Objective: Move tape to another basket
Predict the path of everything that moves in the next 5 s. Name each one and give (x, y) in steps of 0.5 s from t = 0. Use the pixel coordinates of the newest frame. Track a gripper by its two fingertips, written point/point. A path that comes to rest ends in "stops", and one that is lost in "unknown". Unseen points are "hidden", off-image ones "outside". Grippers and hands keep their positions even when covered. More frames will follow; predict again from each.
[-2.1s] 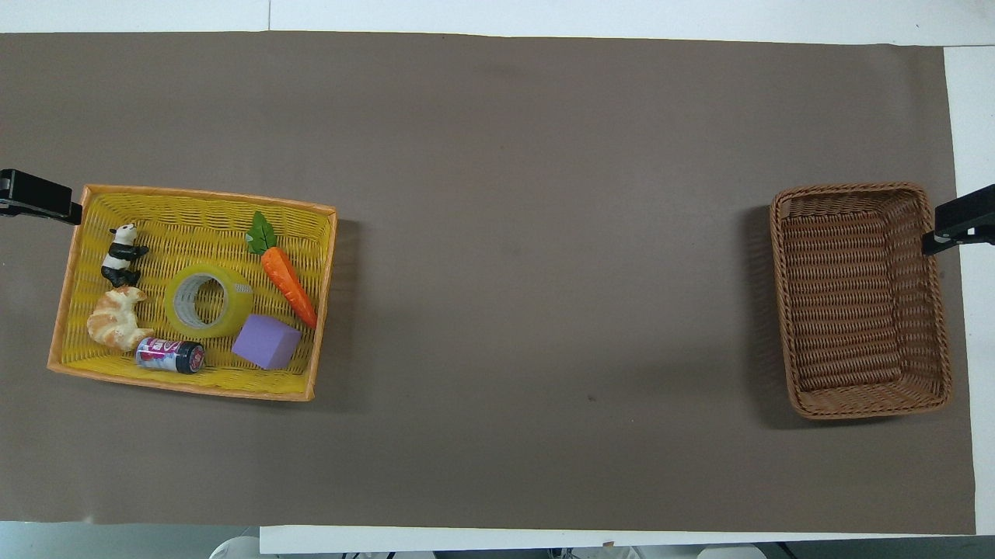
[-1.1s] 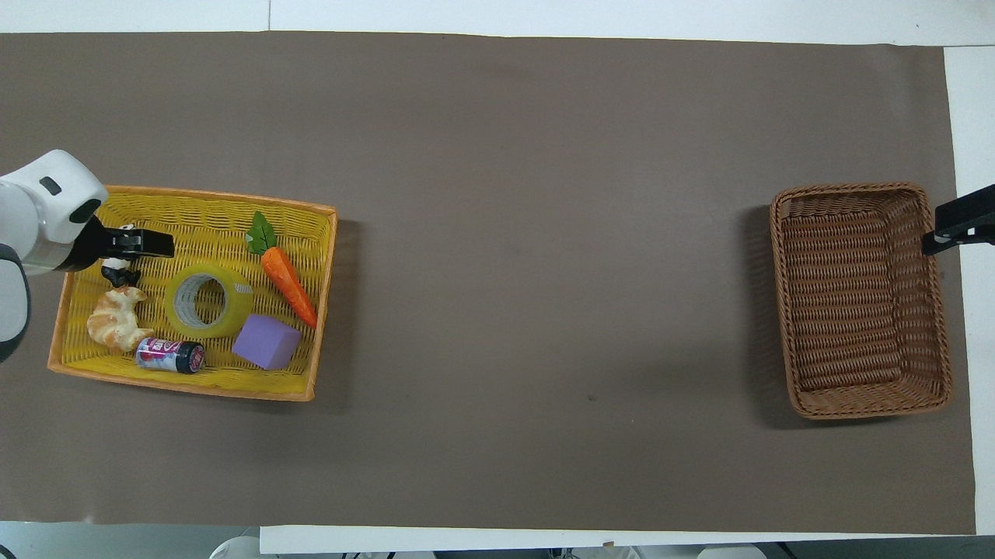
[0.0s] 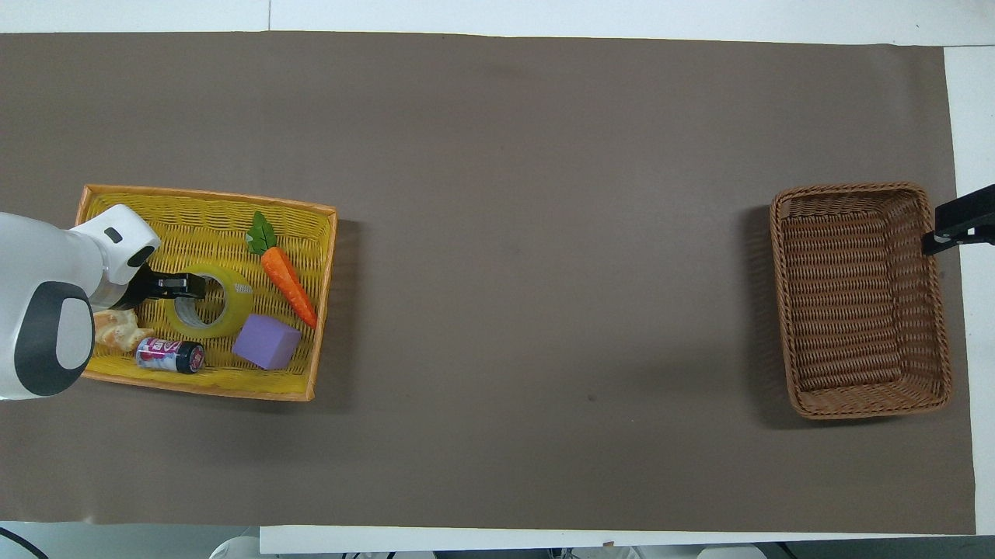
yellow tape roll: (208, 300) (209, 301) (207, 295) (215, 240) (376, 193) (487, 189) (477, 199) (467, 199) (454, 199) stops
robot's left gripper: (196, 290)/(153, 291) (205, 305)/(169, 307) (192, 303)/(179, 304) (158, 230)/(144, 231) (338, 193)/(325, 196) (466, 192)/(451, 195) (457, 202)/(442, 204) (444, 203)/(429, 205) (431, 203)/(416, 205) stops
robot's right gripper: outside/(932, 247) outside/(932, 247) outside/(932, 247) outside/(932, 247) outside/(932, 247) outside/(926, 249) (869, 228)/(833, 213) (675, 188)/(652, 179) (547, 193)/(513, 183) (528, 198)/(492, 186) (500, 211)/(461, 197)

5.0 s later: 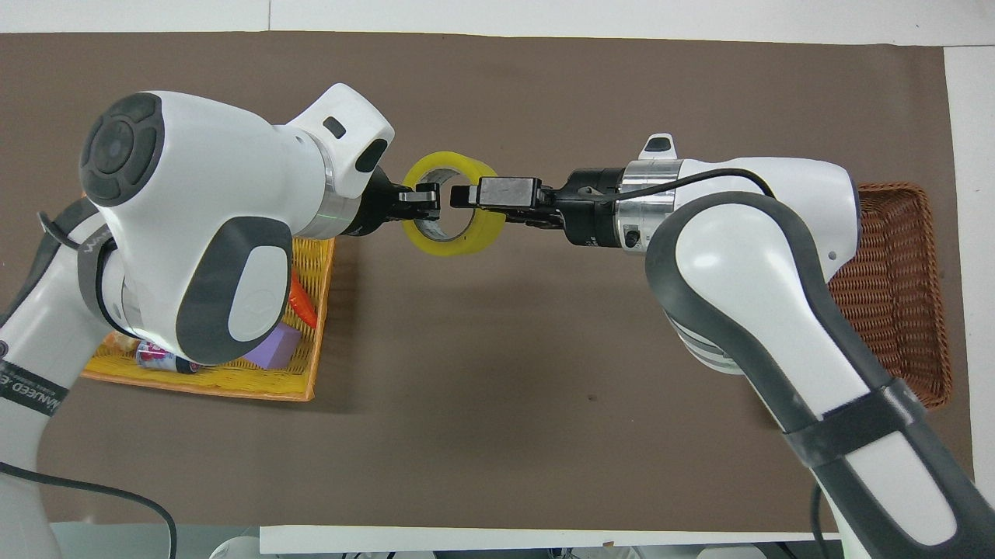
yellow tape roll: (454, 203) (454, 203) (455, 203) (485, 189) (676, 192) (830, 248) (867, 284) (854, 304) (846, 320) stops
robot's left gripper: (430, 207)/(415, 209) (430, 207)/(415, 209) (432, 208)/(417, 210) (388, 199)/(326, 208) (164, 169)/(92, 182) (63, 189)/outside (63, 194)/outside (58, 195)/outside (57, 195)/outside (57, 195)/outside (66, 210)/outside
robot's right gripper: (500, 211)/(461, 197) (491, 206)/(466, 196) (491, 205)/(468, 197) (518, 194)/(498, 184) (701, 189)/(698, 175) (881, 269)/(889, 260) (869, 289)/(873, 283) (874, 309)/(875, 306) (866, 322)/(865, 321) (876, 322)/(872, 323) (927, 295)/(911, 303)

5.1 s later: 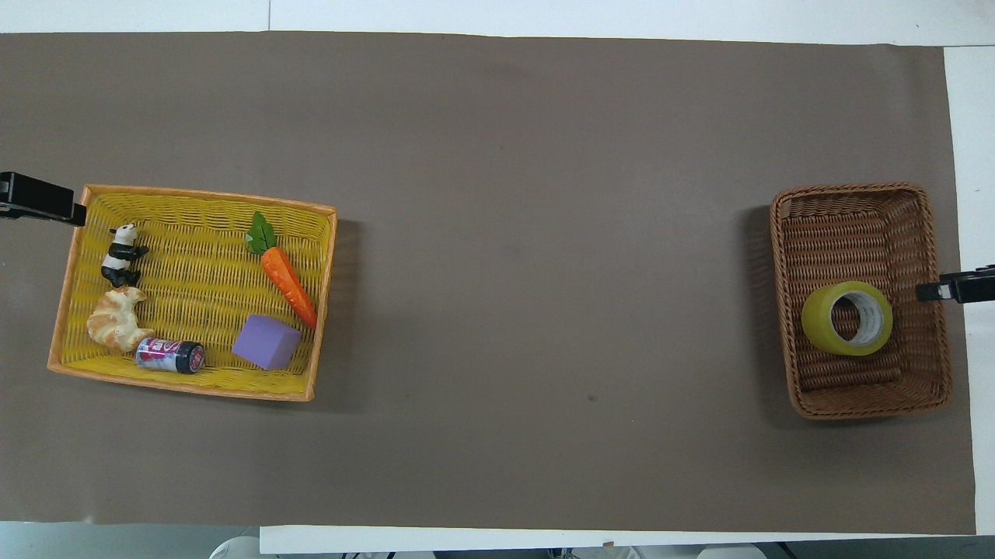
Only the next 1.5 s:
robot's left gripper: (71, 213)/outside (69, 227)/outside (85, 217)/(4, 216) (90, 211)/(9, 208)
robot's right gripper: (938, 288)/(917, 297) (966, 238)/(911, 245) outside/(928, 247) outside/(921, 237)

